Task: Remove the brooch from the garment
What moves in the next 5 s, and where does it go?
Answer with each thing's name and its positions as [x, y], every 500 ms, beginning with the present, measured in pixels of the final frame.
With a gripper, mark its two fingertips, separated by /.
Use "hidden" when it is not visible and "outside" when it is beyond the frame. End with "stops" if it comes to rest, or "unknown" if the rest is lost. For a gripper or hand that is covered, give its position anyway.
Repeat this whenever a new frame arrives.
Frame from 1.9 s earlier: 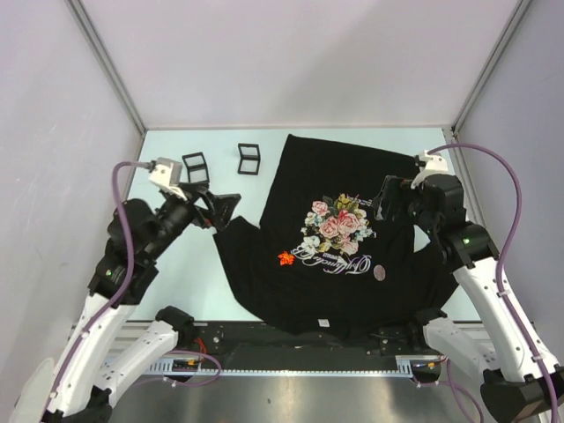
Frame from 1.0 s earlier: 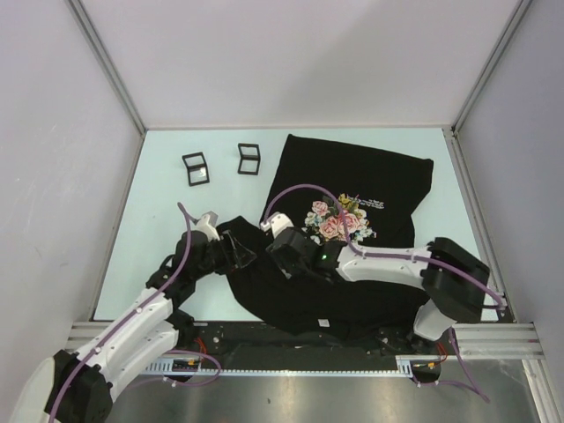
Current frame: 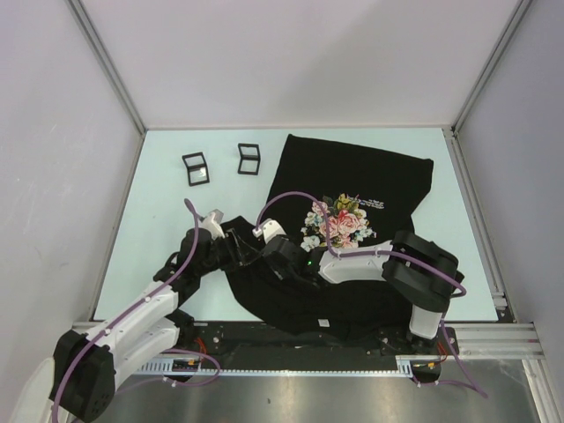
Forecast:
robot's left gripper: [250, 256]/[259, 253] [251, 257]/[260, 254] [261, 255]/[269, 252] [273, 252]/[280, 250] [276, 255]/[285, 252] [279, 257]/[289, 253] [284, 254]/[288, 253] [286, 253]/[287, 252] [287, 252]/[289, 252] [282, 248]/[286, 247] [271, 252]/[280, 252]
robot's right gripper: [277, 263]/[286, 256] [280, 258]/[284, 255] [284, 257]/[287, 256] [294, 256]/[294, 256] [291, 254]/[293, 253] [291, 256]/[293, 255] [293, 259]/[297, 257] [284, 264]/[293, 258] [287, 259]/[294, 255] [288, 256]/[290, 256] [287, 261]/[291, 260]

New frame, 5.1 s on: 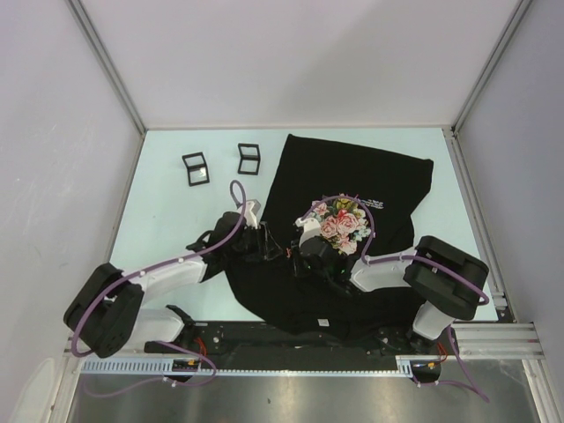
orange leaf brooch: [289, 253] [294, 252] [295, 252] [294, 252] [294, 252] [294, 252] [294, 252] hidden hidden hidden [311, 249]
robot's left gripper: [271, 251]/[281, 251] [275, 255]/[284, 256] [280, 256]/[291, 258] [284, 258]/[292, 260] [285, 256]/[294, 258] [287, 256]/[294, 257] [281, 248]/[291, 248] [274, 253]/[284, 253] [267, 261]/[275, 261] [263, 259]/[273, 258] [265, 253]/[279, 254]
robot's right gripper: [288, 261]/[291, 260] [294, 262]/[296, 261] [295, 260]/[296, 260] [295, 260]/[295, 260] [295, 261]/[295, 260] [294, 262]/[294, 262] [295, 261]/[295, 260] [296, 261]/[296, 260] [299, 258]/[299, 257] [308, 255]/[308, 254] [315, 255]/[315, 255]

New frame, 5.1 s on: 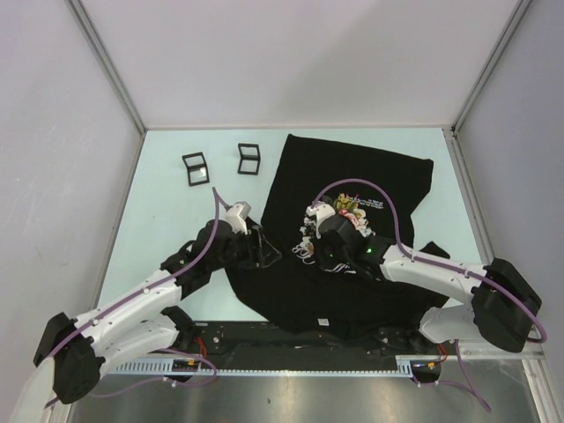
orange leaf brooch: [311, 249] [298, 264] [294, 273] [293, 276] [291, 278] [292, 277] [290, 265] [288, 251] [288, 238] [289, 237] [293, 247]
robot's left gripper: [265, 253]/[280, 254] [270, 253]/[283, 255] [287, 264]/[289, 269] [288, 271]/[289, 273] [288, 272]/[289, 274] [289, 275]/[290, 276] [290, 272]/[290, 272] [285, 249]/[285, 249] [285, 238]/[285, 238] [286, 238]/[286, 238] [290, 247]/[290, 247]
robot's right gripper: [315, 256]/[315, 256] [302, 273]/[303, 273] [299, 281]/[299, 281] [298, 282]/[299, 282] [297, 285]/[297, 285] [297, 284]/[297, 284] [298, 280]/[299, 278] [285, 281]/[295, 272] [277, 265]/[287, 258] [274, 260]/[283, 254] [279, 236]/[288, 231]

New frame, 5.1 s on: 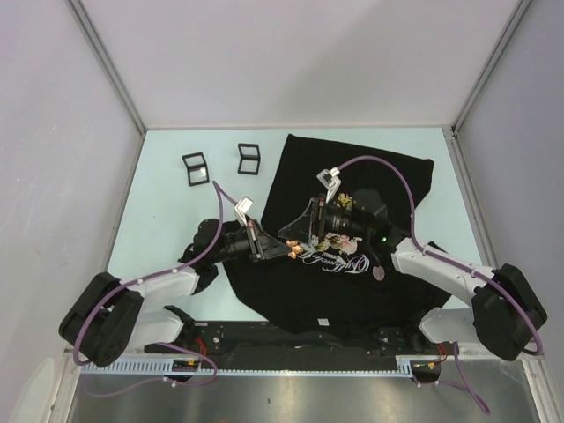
orange leaf brooch: [293, 249] [294, 249] [293, 246] [292, 247] [291, 247] [290, 247] [289, 247] [289, 247] [288, 245] [280, 234] [256, 203]
robot's left gripper: [291, 249]/[291, 249] [291, 249]/[291, 249] [291, 246]/[291, 246] [290, 247]/[290, 247] [289, 247]/[289, 247] [288, 247]/[288, 247] [288, 248]/[288, 248] [288, 248]/[288, 248] [287, 246]/[287, 246] [282, 243]/[282, 243] [255, 204]/[255, 204]
robot's right gripper: [279, 233]/[287, 228] [297, 232]/[306, 228] [301, 249]/[305, 246] [296, 251]/[298, 248] [295, 250]/[297, 249] [294, 248]/[297, 247] [292, 249]/[294, 248] [291, 249]/[292, 248] [291, 247]/[292, 246] [297, 244]/[304, 242] [314, 242]/[324, 238]

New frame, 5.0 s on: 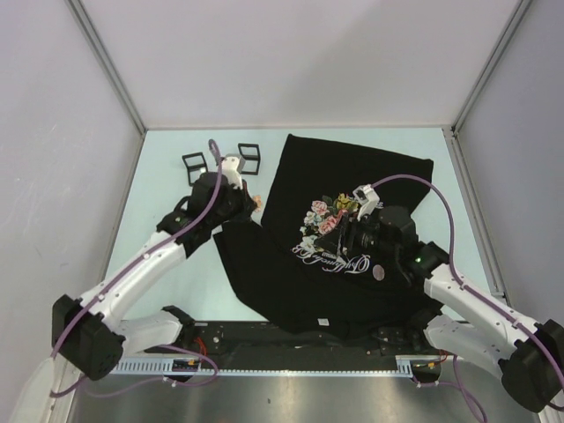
orange leaf brooch: [256, 203] hidden hidden hidden hidden hidden hidden hidden hidden hidden [248, 165]
robot's left gripper: [255, 204]/[255, 204] [242, 177]/[242, 177] [248, 163]/[248, 163] [246, 162]/[246, 162] [247, 162]/[247, 162] [246, 161]/[246, 161] [246, 162]/[246, 162] [244, 161]/[249, 165] [241, 156]/[253, 165] [257, 171]/[277, 177] [355, 256]/[363, 261]
robot's right gripper: [314, 242]/[324, 238] [322, 245]/[331, 241] [337, 242]/[347, 237] [342, 239]/[352, 236] [343, 238]/[352, 235] [344, 238]/[353, 235] [344, 238]/[353, 235] [344, 238]/[353, 235] [344, 238]/[352, 235] [358, 245]/[367, 247] [377, 260]/[385, 264]

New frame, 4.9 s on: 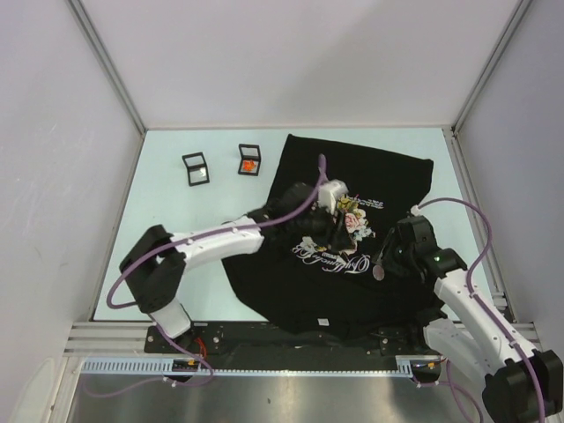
pinkish oval brooch: [379, 272] [379, 272] [379, 272] [381, 276] [381, 275] [381, 274] hidden hidden [371, 263] stops
robot's left gripper: [344, 240]/[353, 245] [357, 279]/[364, 284] [346, 284]/[354, 289] [343, 268]/[352, 274] [344, 268]/[353, 275] [345, 269]/[354, 276] [344, 271]/[356, 280] [344, 270]/[356, 279] [344, 268]/[354, 276] [351, 268]/[359, 273] [353, 266]/[362, 272]
robot's right gripper: [374, 259]/[383, 264] [374, 265]/[389, 272] [369, 270]/[383, 275] [375, 267]/[385, 271] [377, 268]/[379, 268] [371, 262]/[373, 263] [372, 274]/[383, 278] [375, 270]/[379, 272] [368, 266]/[368, 266] [371, 266]/[374, 268] [374, 264]/[378, 266]

